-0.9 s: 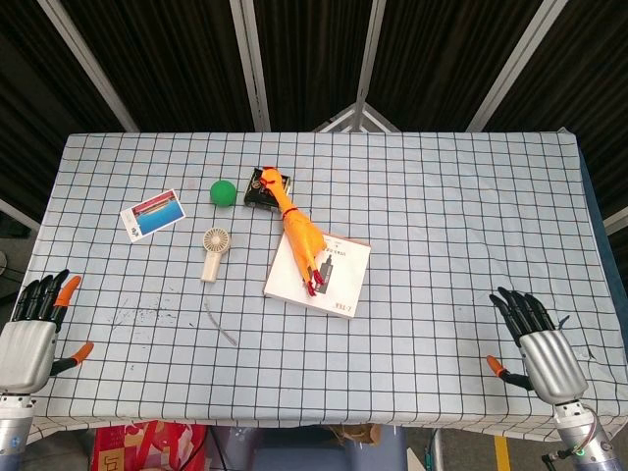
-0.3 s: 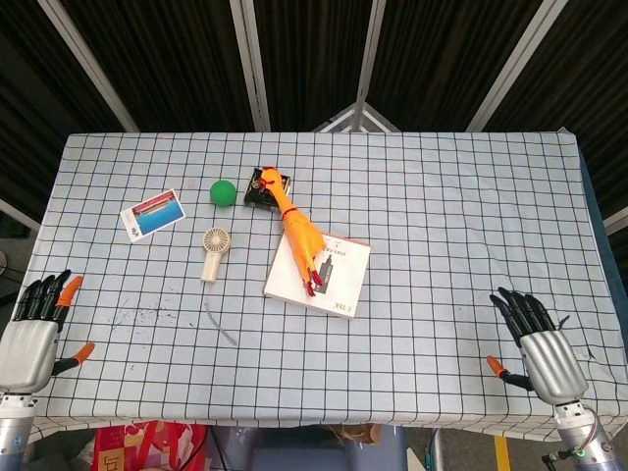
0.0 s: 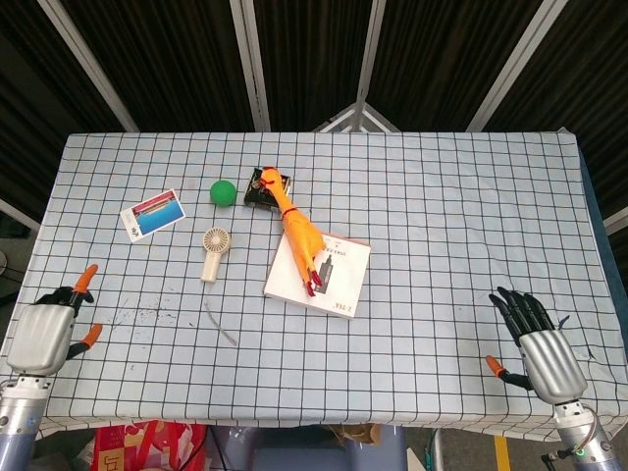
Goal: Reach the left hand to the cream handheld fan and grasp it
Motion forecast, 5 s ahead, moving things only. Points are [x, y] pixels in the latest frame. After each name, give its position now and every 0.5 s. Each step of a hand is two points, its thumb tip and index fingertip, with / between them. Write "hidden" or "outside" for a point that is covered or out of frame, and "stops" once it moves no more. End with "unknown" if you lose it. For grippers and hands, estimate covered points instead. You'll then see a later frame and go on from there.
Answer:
left robot hand: [99, 325]/[96, 265] [158, 282]/[169, 240] [199, 283]/[210, 246] [201, 285]/[211, 251] [199, 285]/[209, 253] [201, 285]/[210, 252] [200, 285]/[210, 252] [202, 287]/[212, 253] [204, 286]/[214, 251] [177, 301]/[181, 256] [151, 317]/[147, 260]

